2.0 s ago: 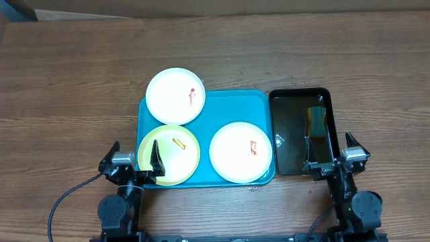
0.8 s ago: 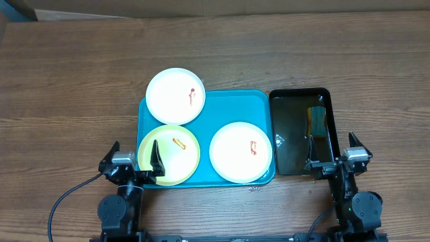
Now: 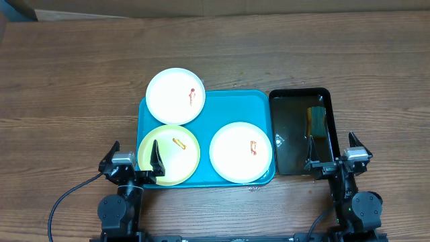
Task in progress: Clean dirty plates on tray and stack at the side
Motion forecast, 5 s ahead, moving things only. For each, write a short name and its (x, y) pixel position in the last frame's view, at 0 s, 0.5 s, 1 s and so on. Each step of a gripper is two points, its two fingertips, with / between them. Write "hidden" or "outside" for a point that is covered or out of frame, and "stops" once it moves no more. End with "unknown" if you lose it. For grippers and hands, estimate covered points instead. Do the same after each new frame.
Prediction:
left gripper: (117, 141)/(155, 140) (117, 141)/(155, 140) (117, 141)/(155, 140) (117, 141)/(155, 140) (117, 141)/(155, 140) (117, 141)/(155, 140) (117, 137)/(158, 136) (116, 128)/(166, 126) (146, 110)/(184, 113) (181, 121)/(212, 122) (190, 126)/(220, 126)
right gripper: (311, 135)/(351, 132) (311, 135)/(351, 132) (311, 135)/(351, 132) (311, 135)/(351, 132) (311, 135)/(351, 132) (306, 137)/(346, 131) (304, 134)/(344, 128) (304, 104)/(353, 106) (295, 99)/(336, 102) (295, 110)/(329, 114) (293, 116)/(323, 121)

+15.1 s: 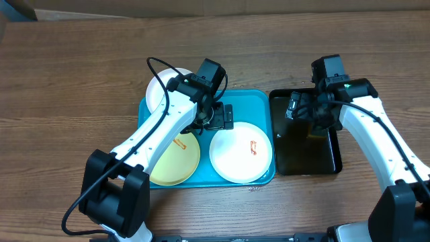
left gripper: (198, 123)/(228, 123) (198, 123)/(228, 123) (198, 123)/(228, 123) (198, 123)/(228, 123) (198, 123)/(228, 123) (198, 123)/(228, 123) (198, 123)/(228, 123) (200, 117)/(230, 116) (179, 117)/(216, 115) (171, 118)/(210, 117) (184, 124)/(219, 124)
right gripper: (287, 112)/(316, 118) (287, 112)/(316, 118) (287, 112)/(316, 118) (287, 112)/(316, 118) (287, 112)/(316, 118) (287, 112)/(316, 118) (287, 114)/(316, 120) (293, 117)/(323, 121) (300, 112)/(335, 116) (303, 109)/(341, 114) (299, 109)/(335, 114)

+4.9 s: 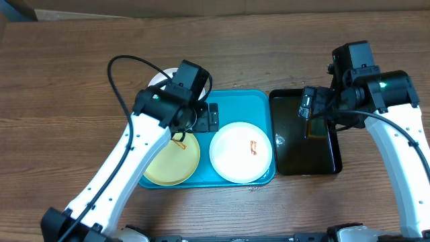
left gripper: (179, 122)/(215, 121) (203, 132)/(233, 134) (209, 134)/(237, 135) (211, 132)/(239, 133) (197, 128)/(229, 128) (132, 109)/(181, 102) (119, 115)/(171, 108) (134, 114)/(181, 108) (152, 117)/(194, 112) (169, 119)/(206, 117) (179, 121)/(211, 121)
right gripper: (300, 109)/(337, 114) (296, 112)/(329, 116) (286, 132)/(314, 136) (287, 136)/(314, 139) (287, 127)/(318, 131) (310, 89)/(354, 98) (318, 87)/(364, 94) (360, 94)/(408, 96) (349, 115)/(393, 112) (325, 129)/(363, 125) (316, 133)/(352, 131)

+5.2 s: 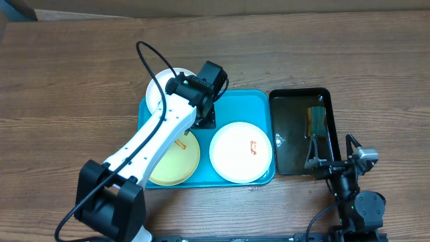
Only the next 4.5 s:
left gripper: (182, 123)/(212, 123) (184, 123)/(213, 123) (182, 117)/(214, 117) (154, 101)/(195, 96) (110, 98)/(154, 87) (103, 115)/(137, 106) (112, 131)/(141, 126) (118, 138)/(146, 132) (121, 145)/(155, 140) (120, 145)/(158, 143)

